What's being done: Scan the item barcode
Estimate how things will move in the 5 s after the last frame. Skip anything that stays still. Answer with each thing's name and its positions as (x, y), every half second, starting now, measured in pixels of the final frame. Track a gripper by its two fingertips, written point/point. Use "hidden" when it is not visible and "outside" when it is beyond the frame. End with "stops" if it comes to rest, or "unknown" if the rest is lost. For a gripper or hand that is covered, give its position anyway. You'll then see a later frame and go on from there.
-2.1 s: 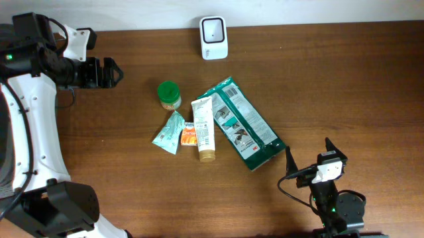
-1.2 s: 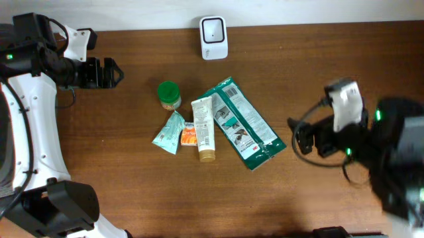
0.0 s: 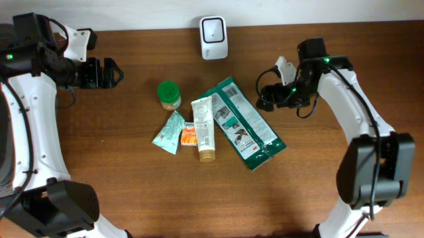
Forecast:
large green flat packet: (241, 123) (241, 123) (241, 123) (242, 123) (245, 125) (248, 125) (252, 124) (268, 99) hidden (251, 27) (244, 34)
robot's left gripper: (90, 76)/(122, 74) (165, 60)/(165, 60) (226, 115)/(226, 115) (225, 125)/(225, 125) (225, 127)/(225, 127) (228, 128)/(228, 128) (226, 126)/(226, 126) (159, 48)/(159, 48) (116, 67)/(145, 51) stops
robot's right gripper: (258, 106)/(282, 103) (269, 104)/(288, 106) (271, 99)/(283, 101) (265, 105)/(278, 107) (247, 127)/(258, 130) (249, 119)/(249, 119) (245, 123)/(245, 122) (273, 89)/(273, 89) (264, 22)/(264, 21) (250, 24)/(250, 24) (249, 34)/(249, 34)

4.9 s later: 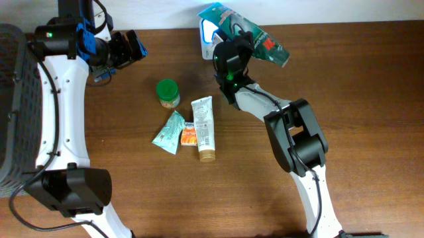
large green flat packet: (244, 34) (274, 49) (325, 79) (328, 109) (319, 116) stops
white tube with gold cap: (205, 128) (205, 128) (205, 128) (205, 128) (205, 128) (205, 128) (204, 128) (204, 130) (206, 126) (213, 118) (213, 117)
small orange pack: (189, 134) (189, 134) (189, 134) (189, 134) (189, 134) (189, 134) (189, 135) (188, 136) (189, 140) (192, 148) (192, 148)
robot's right gripper: (249, 34)/(249, 34) (260, 16)/(261, 16) (324, 58)/(324, 58) (327, 106)/(336, 111) (277, 80)/(299, 83) (205, 121)/(221, 120) (208, 114)/(208, 114) (212, 111)/(215, 110) (202, 150)/(203, 150) (252, 110)/(254, 110) (196, 105)/(200, 105)

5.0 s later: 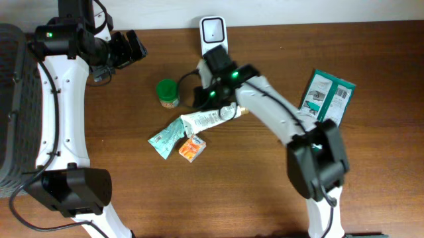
white tube with gold cap: (213, 117) (213, 117) (230, 114) (240, 110) (238, 103) (235, 101) (224, 100) (253, 117) (244, 119) (225, 81) (234, 45)
robot's right gripper: (193, 108)/(197, 108) (173, 120)/(173, 120) (199, 125)/(199, 125) (264, 111)/(266, 111) (249, 91)/(250, 91) (240, 103)/(254, 104) (223, 108)/(223, 108) (259, 127)/(259, 127) (247, 136)/(247, 136) (227, 91)/(227, 91) (230, 32)/(231, 32)

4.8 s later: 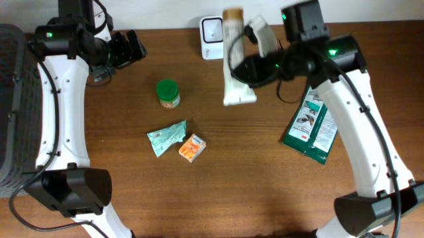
white tube with gold cap: (237, 58) (231, 26) (227, 34) (279, 72) (312, 107) (317, 112) stops
small orange pack: (192, 148) (192, 148) (192, 148) (192, 148) (192, 148) (192, 148) (192, 148) (192, 148) (213, 140) (222, 136) (223, 133)
robot's right gripper: (233, 70)/(233, 70) (239, 35)/(239, 35) (235, 43)/(235, 43) (288, 66)/(289, 66) (311, 115)/(314, 116) (308, 100)/(320, 102) (240, 111)/(256, 106) (179, 145)/(180, 144) (195, 154)/(195, 154) (222, 125)/(231, 122) (224, 141)/(227, 140)

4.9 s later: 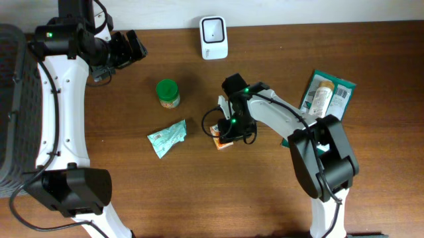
small orange pack: (222, 136) (229, 119) (236, 104) (240, 97) (240, 86) (236, 64) hidden hidden hidden hidden hidden
robot's right gripper: (222, 142)/(231, 140) (226, 136)/(226, 136) (241, 116)/(241, 116) (246, 104)/(246, 104) (245, 102)/(245, 102) (243, 63)/(243, 63) (227, 31)/(227, 31) (229, 21)/(229, 21) (228, 30)/(228, 29) (221, 20)/(222, 20) (252, 37)/(253, 37)

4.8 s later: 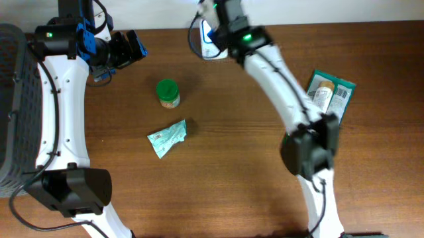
robot's right gripper: (221, 21)/(221, 21) (322, 73)/(322, 73) (321, 119)/(321, 119) (336, 122)/(352, 130) (316, 85)/(342, 90) (272, 83)/(302, 78) (272, 83)/(302, 78) (253, 92)/(282, 84) (210, 118)/(235, 107) (192, 126)/(214, 118) (177, 130)/(190, 127)

